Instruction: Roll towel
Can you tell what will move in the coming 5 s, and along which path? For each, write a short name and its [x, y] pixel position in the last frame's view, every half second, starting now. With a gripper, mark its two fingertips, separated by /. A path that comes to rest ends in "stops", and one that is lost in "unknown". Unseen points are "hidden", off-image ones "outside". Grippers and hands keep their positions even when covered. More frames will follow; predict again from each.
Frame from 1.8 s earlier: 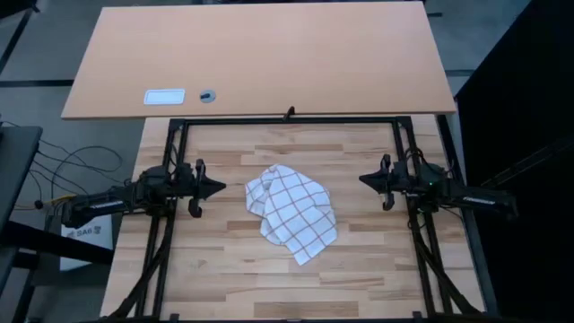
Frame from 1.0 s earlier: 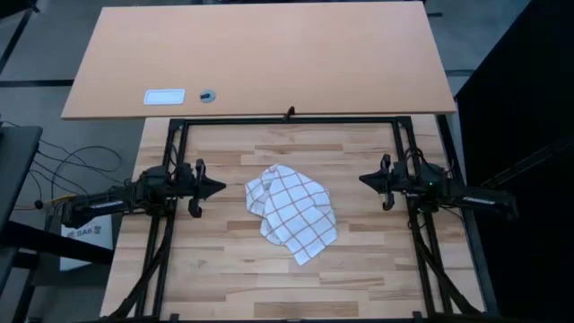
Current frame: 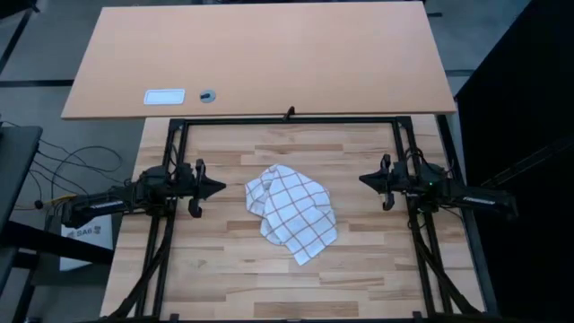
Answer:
robot's right gripper: [359, 178]/[359, 178] [359, 177]/[359, 177] [367, 171]/[367, 171] [304, 198]/[303, 198] [284, 224]/[281, 215] [283, 223]/[282, 216] [277, 225]/[276, 223] [274, 225]/[276, 214] [276, 230]/[278, 219] [279, 226]/[280, 223] [272, 225]/[272, 224]

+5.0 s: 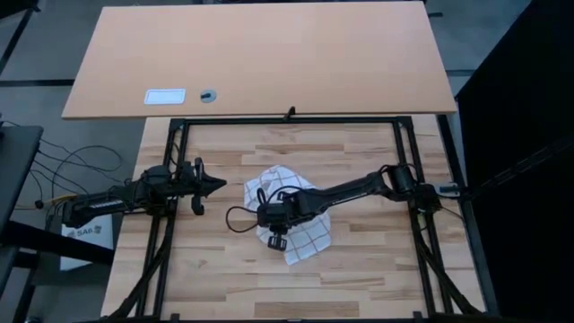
white checkered towel: [288, 213] [288, 212] [289, 212] [290, 212] [290, 205] [293, 199] [299, 194] [303, 194] stops
robot's left gripper: [226, 183]/[226, 183] [226, 183]/[226, 183] [226, 183]/[226, 183] [226, 183]/[226, 183] [226, 183]/[226, 183] [226, 186]/[226, 186] [231, 184]/[231, 184] [247, 184]/[247, 187] [262, 178]/[262, 182] [261, 185]/[261, 189] [260, 184]/[260, 189]
robot's right gripper: [272, 225]/[272, 224] [272, 225]/[273, 222] [271, 221]/[271, 218] [273, 223]/[274, 222] [285, 189]/[285, 189] [329, 155]/[329, 155] [348, 140]/[348, 140] [336, 157]/[340, 152] [325, 194]/[327, 187] [330, 197]/[332, 190] [330, 195]/[332, 188]

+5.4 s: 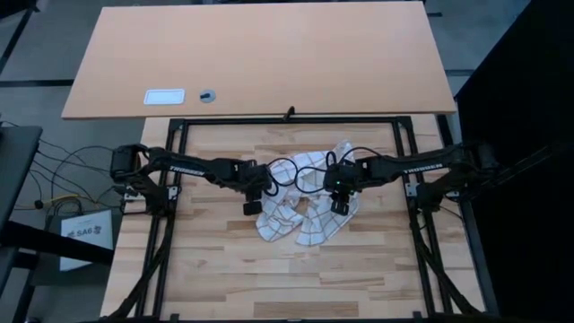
robot's left gripper: [261, 188]/[262, 193] [256, 184]/[258, 193] [256, 184]/[258, 193] [256, 188]/[257, 190] [255, 178]/[255, 178] [255, 153]/[255, 153] [236, 129]/[236, 129] [233, 140]/[234, 141] [244, 172]/[245, 177] [239, 180]/[240, 186] [240, 178]/[242, 185]
robot's right gripper: [330, 195]/[332, 188] [330, 196]/[332, 189] [333, 198]/[334, 191] [332, 198]/[334, 191] [319, 199]/[320, 192] [298, 192]/[300, 186] [301, 211]/[303, 205] [305, 221]/[307, 215] [304, 197]/[306, 191] [308, 196]/[310, 189] [309, 195]/[311, 188]

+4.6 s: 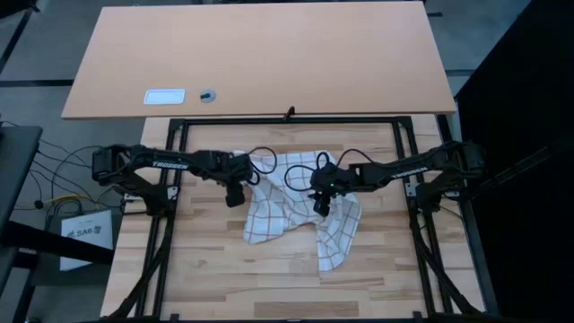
white checkered towel: [300, 199] [300, 199] [299, 201] [290, 208] [284, 215] stops
robot's left gripper: [240, 180]/[242, 186] [242, 175]/[244, 182] [234, 184]/[234, 184] [198, 208]/[198, 208] [197, 228]/[197, 228] [240, 217]/[239, 223] [244, 229]/[242, 235] [238, 239]/[238, 239] [244, 228]/[244, 229] [244, 228]/[242, 234] [243, 230]/[242, 235]
robot's right gripper: [308, 196]/[311, 189] [309, 194]/[311, 188] [314, 196]/[316, 189] [315, 200]/[316, 194] [317, 201]/[318, 195] [314, 201]/[314, 195] [314, 209]/[315, 202] stops

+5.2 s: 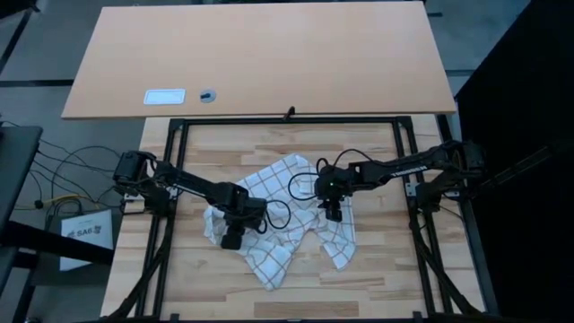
white checkered towel: [284, 217] [283, 219] [280, 222] [271, 231] [263, 239] [263, 230] [263, 221] [263, 217] [263, 217] [263, 217] [269, 218]
robot's left gripper: [241, 234]/[241, 235] [236, 242]/[236, 242] [214, 271]/[214, 271] [225, 259]/[225, 261] [251, 212]/[251, 213] [247, 223]/[247, 224] [254, 233]/[254, 234] [264, 209]/[264, 210] [264, 172]/[264, 173] [268, 168]/[268, 169] [252, 163]/[252, 164]
robot's right gripper: [318, 206]/[318, 199] [317, 202]/[317, 195] [329, 195]/[330, 189] [323, 196]/[323, 190] [320, 206]/[322, 200] [320, 199]/[323, 194] [305, 167]/[307, 162] [305, 194]/[305, 188] [283, 246]/[283, 240] [278, 261]/[279, 255] [303, 271]/[304, 264]

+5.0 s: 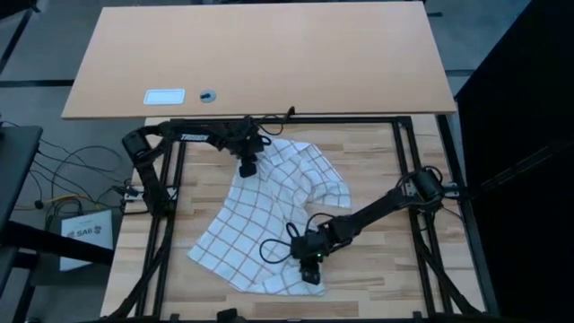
white checkered towel: [269, 218] [272, 218] [275, 217] [277, 218] [279, 220] [280, 221] [280, 221] [280, 221] [282, 219] [289, 218] [290, 219]
robot's left gripper: [252, 163]/[252, 164] [249, 160]/[249, 160] [249, 161]/[249, 162] [250, 161]/[250, 161] [248, 166]/[248, 166] [250, 195]/[250, 195] [257, 209]/[257, 210] [257, 210]/[257, 211] [243, 231]/[243, 231] [239, 244]/[239, 245] [242, 240]/[242, 241]
robot's right gripper: [303, 271]/[304, 264] [324, 255]/[324, 248] [333, 257]/[332, 256] [346, 299]/[346, 298] [332, 274]/[333, 267] [331, 186]/[335, 180] [335, 162]/[339, 157] [334, 169]/[336, 166] [344, 157]/[344, 157] [353, 123]/[353, 123] [348, 128]/[351, 124]

